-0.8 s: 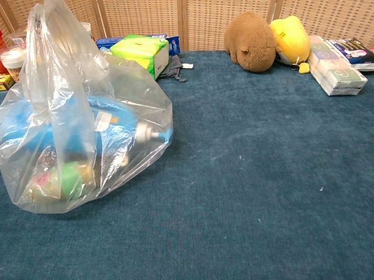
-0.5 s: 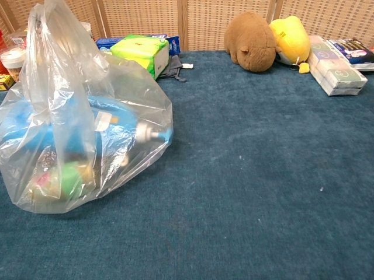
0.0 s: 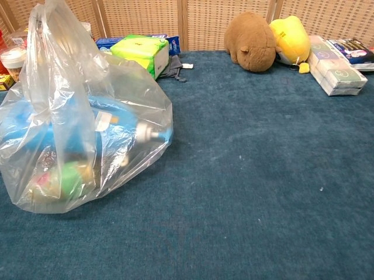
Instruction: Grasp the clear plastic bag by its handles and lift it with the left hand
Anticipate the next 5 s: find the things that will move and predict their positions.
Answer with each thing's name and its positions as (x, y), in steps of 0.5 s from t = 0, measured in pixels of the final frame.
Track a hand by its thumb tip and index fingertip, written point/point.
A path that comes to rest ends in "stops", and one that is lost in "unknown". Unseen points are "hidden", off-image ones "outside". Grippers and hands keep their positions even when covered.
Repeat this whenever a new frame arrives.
clear plastic bag with bottles: (81, 120) (81, 120) (81, 120) (81, 120) (81, 120) (82, 121) (85, 123) (87, 123) (88, 122) (87, 115) (82, 105)
left robot hand: outside outside outside (0, 0)/(21, 40) (0, 0)/(57, 36) (1, 0)/(94, 31) (20, 0)/(112, 24) (40, 0)/(127, 19) (54, 0)/(137, 15) (29, 0)/(95, 5) (4, 0)/(35, 0)

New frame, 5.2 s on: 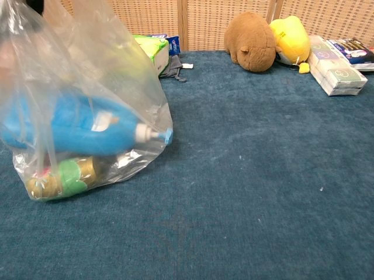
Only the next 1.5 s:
clear plastic bag with bottles: (79, 101) (81, 108) (82, 102) (79, 90)
left robot hand: (0, 0)/(15, 0) (3, 0)/(53, 0) (15, 0)/(62, 0) outside

